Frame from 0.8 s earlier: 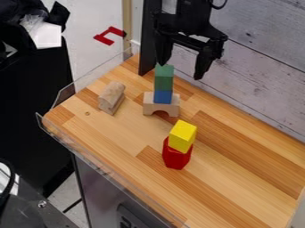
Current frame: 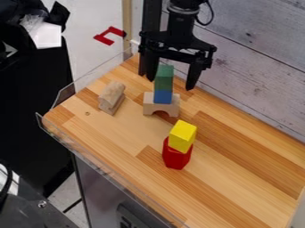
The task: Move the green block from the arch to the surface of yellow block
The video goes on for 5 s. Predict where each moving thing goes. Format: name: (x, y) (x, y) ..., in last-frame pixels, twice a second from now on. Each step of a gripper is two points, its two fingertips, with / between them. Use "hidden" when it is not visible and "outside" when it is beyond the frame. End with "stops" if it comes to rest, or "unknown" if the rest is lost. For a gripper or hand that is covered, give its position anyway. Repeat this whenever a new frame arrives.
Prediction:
green cube block: (164, 78) (164, 78) (164, 78) (164, 78) (162, 78) (160, 78) (157, 78) (179, 63) (182, 92) (181, 104) (190, 119)
black robot gripper: (151, 80)/(189, 89) (147, 78)/(185, 85) (144, 75)/(181, 81) (141, 73)/(178, 77) (141, 77)/(175, 80) (142, 82)/(172, 84) (144, 86)/(169, 87) (163, 70)/(189, 77) (163, 95)/(187, 108) (161, 107)/(186, 120) (171, 124)/(199, 136)

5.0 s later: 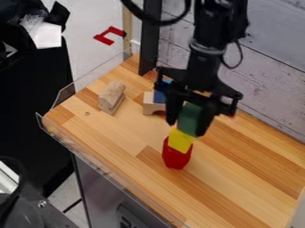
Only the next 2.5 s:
green cube block: (190, 119) (189, 120) (187, 121) (185, 120) (183, 120) (183, 121)
black robot gripper: (171, 124)/(199, 136) (169, 125)/(197, 136) (167, 126)/(196, 136) (165, 126)/(193, 136) (160, 124)/(195, 137) (156, 124)/(197, 138)

